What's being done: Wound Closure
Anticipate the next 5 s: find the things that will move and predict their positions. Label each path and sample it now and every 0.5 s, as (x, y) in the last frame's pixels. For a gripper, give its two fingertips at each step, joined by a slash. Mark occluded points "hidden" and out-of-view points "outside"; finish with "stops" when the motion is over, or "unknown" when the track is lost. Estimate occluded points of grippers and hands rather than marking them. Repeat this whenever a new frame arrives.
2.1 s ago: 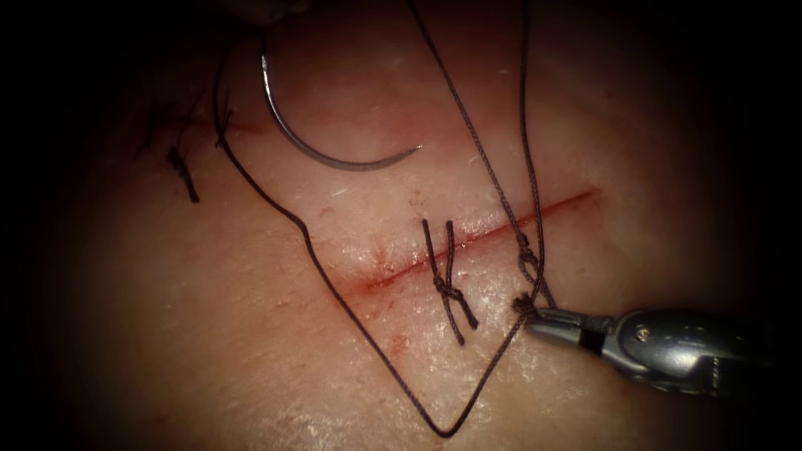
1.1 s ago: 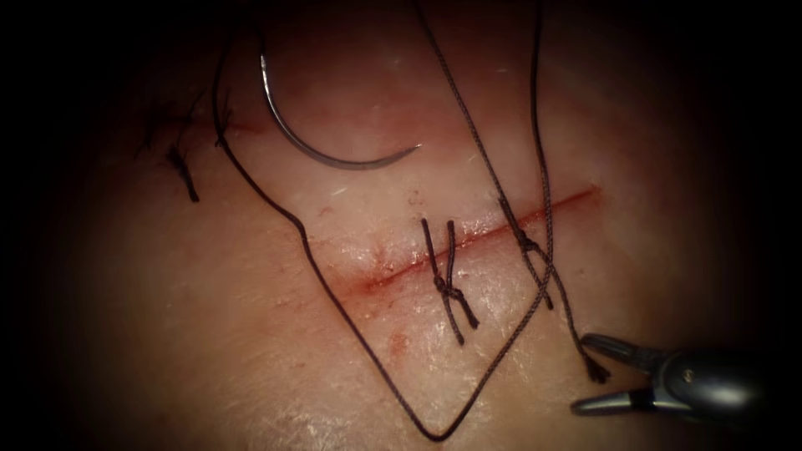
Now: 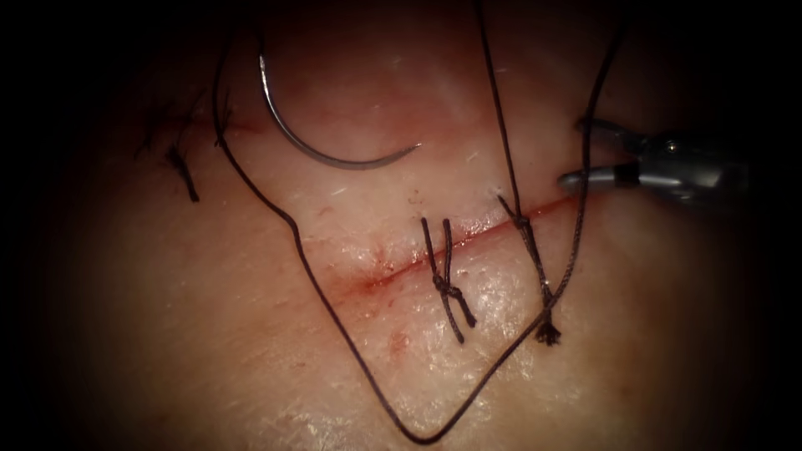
long black suture thread: (416, 208) (407, 210) (411, 210) (412, 210) (410, 210) (409, 210) (330, 223) (236, 244) (268, 248) stops
frayed black suture tail: (545, 293) (524, 307) (554, 307) (554, 308) (560, 313) (565, 318) stops
left gripper: outside outside outside outside outside outside outside outside outside (394, 113)/(418, 280) (537, 261)/(554, 380)
right gripper: (578, 123)/(559, 182) (511, 127)/(491, 188) (515, 144)/(500, 207) (482, 143)/(465, 203) (451, 155)/(442, 190) (420, 168)/(419, 177) (529, 155)/(513, 215) (629, 187)/(617, 246) (633, 197)/(622, 257) (649, 208)/(639, 268) (677, 210)/(667, 270)

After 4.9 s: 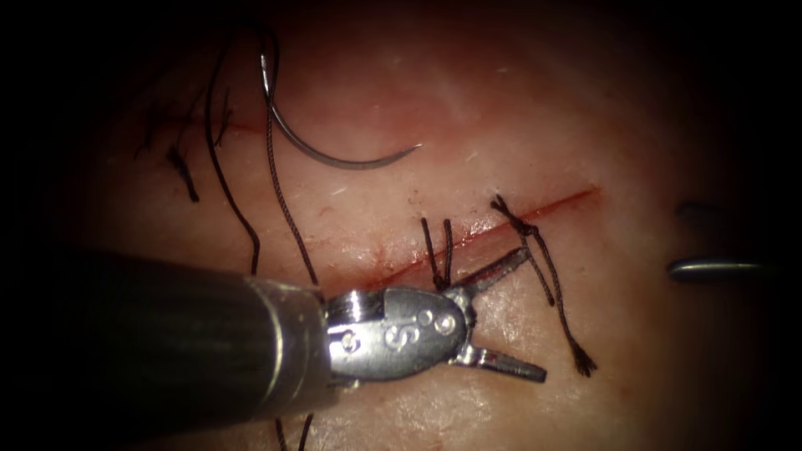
frayed black suture tail: (565, 318) (565, 318) (565, 318) (563, 292) (561, 266) (557, 248) (548, 240) (539, 232) (530, 222) (521, 220) (477, 206)
knotted black stitch: (526, 239) (526, 239) (526, 239) (525, 239) (523, 238) (523, 238) (523, 238) (523, 238) (522, 238) (517, 238) (509, 237)
left gripper: (526, 253)/(545, 376) (581, 291)/(590, 397) (581, 303)/(584, 390) (582, 282)/(583, 340) (582, 261)/(583, 291) (578, 245)/(578, 258) (567, 237)/(567, 249) (555, 228)/(555, 239) (545, 217)/(544, 228) (536, 214)/(536, 227) (487, 195)/(487, 209)
right gripper: (678, 209)/(668, 269) (672, 212)/(662, 273) (664, 213)/(654, 272) (636, 211)/(626, 273) (608, 209)/(597, 275) (572, 205)/(561, 273) (524, 196)/(512, 268) (482, 189)/(469, 263) (462, 192)/(451, 255) (464, 213)/(459, 233) (495, 200)/(482, 246)

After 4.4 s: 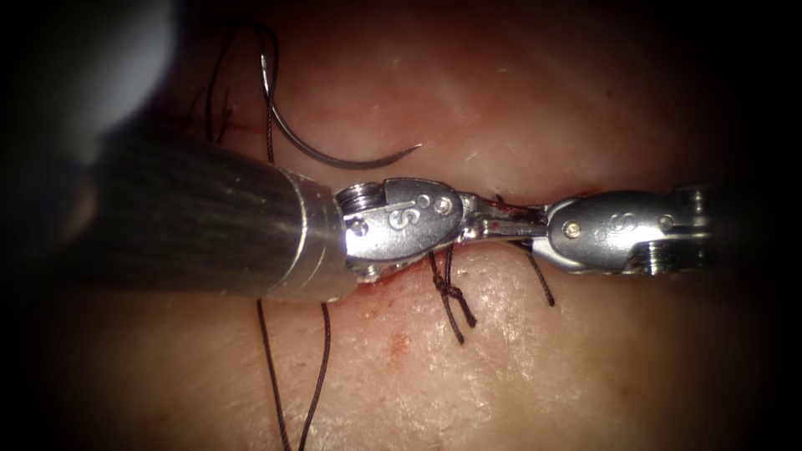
frayed black suture tail: (530, 223) (486, 209) (442, 195) (433, 190) (441, 190) (407, 180) (286, 170) (153, 227) (143, 239) hidden hidden
knotted black stitch: (519, 238) (511, 237) (503, 236) (502, 236) (504, 236) (510, 234) (518, 232) stops
left gripper: (545, 218)/(545, 231) (497, 199)/(497, 212) (449, 179)/(449, 194) (442, 175)/(442, 190) (454, 179)/(453, 193) (421, 172)/(421, 187) (302, 163)/(302, 179) (169, 218)/(169, 232) (153, 236)/(166, 326) (218, 217)/(231, 326) (297, 193)/(304, 302)
right gripper: (457, 215)/(455, 231) (489, 203)/(478, 244) (520, 190)/(501, 257) (468, 170)/(444, 246) (393, 171)/(376, 221) (418, 183)/(410, 220) (573, 163)/(557, 237) (690, 188)/(679, 257) (703, 197)/(692, 268) (654, 193)/(642, 271) (594, 188)/(581, 272)

